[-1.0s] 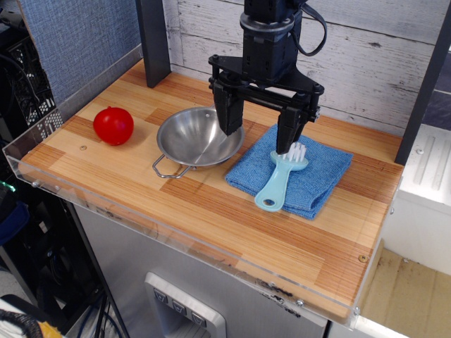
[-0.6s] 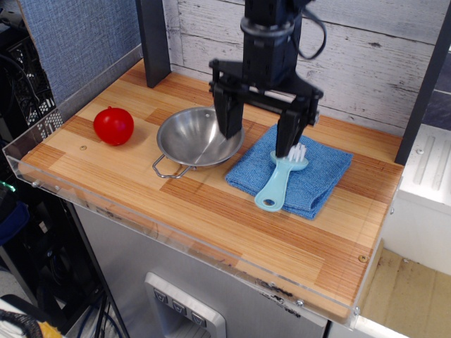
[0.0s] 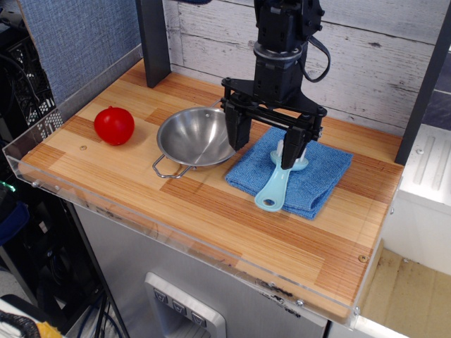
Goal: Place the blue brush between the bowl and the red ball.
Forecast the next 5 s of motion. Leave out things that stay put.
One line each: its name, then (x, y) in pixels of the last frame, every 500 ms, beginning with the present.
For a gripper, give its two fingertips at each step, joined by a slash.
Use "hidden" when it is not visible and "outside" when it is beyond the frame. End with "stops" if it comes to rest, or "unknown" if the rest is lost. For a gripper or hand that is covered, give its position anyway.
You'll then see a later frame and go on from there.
light blue brush: (282, 176) (282, 176) (282, 176) (282, 177) (283, 178) (283, 178) (277, 171) (260, 152) (216, 122) (184, 110) (170, 108)
black robot gripper: (237, 149)/(288, 168) (246, 146)/(296, 164) (266, 154)/(314, 173) (269, 159)/(309, 176) (271, 161)/(307, 176) (272, 161)/(305, 176) (266, 154)/(299, 167) (250, 135)/(284, 148) (209, 107)/(239, 117) (177, 96)/(205, 105) (163, 95)/(190, 104)

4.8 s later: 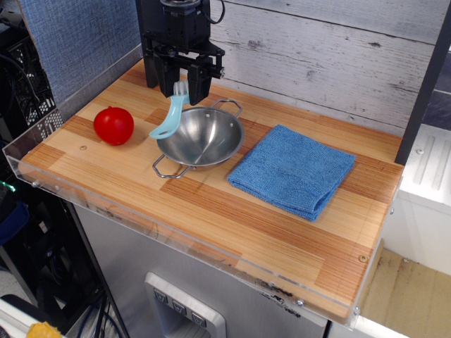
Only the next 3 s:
light blue brush: (174, 110) (163, 106) (156, 108) (155, 116) (154, 119) stops
black robot gripper: (168, 96)/(195, 105) (156, 93)/(183, 101) (149, 95)/(175, 103) (148, 103)/(174, 111) (147, 104)/(175, 110) (146, 96)/(178, 100) (144, 89)/(182, 91)

